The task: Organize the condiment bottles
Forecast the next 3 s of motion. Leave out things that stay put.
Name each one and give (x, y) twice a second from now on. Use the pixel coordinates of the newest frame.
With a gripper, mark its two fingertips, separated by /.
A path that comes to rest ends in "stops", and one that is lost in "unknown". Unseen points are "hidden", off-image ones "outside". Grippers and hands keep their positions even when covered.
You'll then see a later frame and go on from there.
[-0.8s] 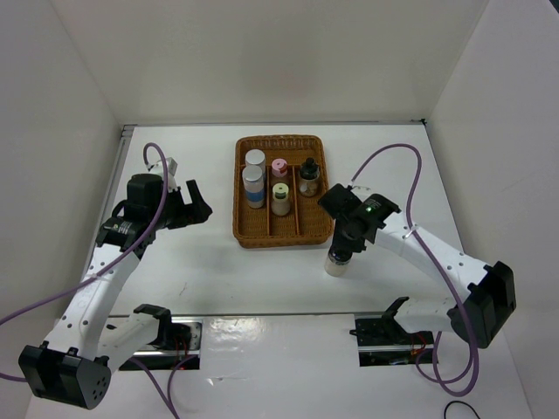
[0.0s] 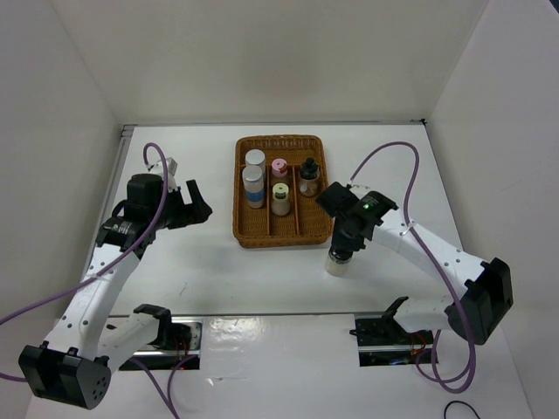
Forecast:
black-capped bottle of white powder: (338, 260) (335, 239) (323, 212) (317, 191) (314, 194) stops
robot's right gripper: (341, 247)/(346, 248) (339, 225)/(345, 226) (323, 196)/(329, 196) (321, 171)/(327, 171) (315, 180)/(320, 181) (312, 182)/(318, 182) (303, 180)/(327, 181)

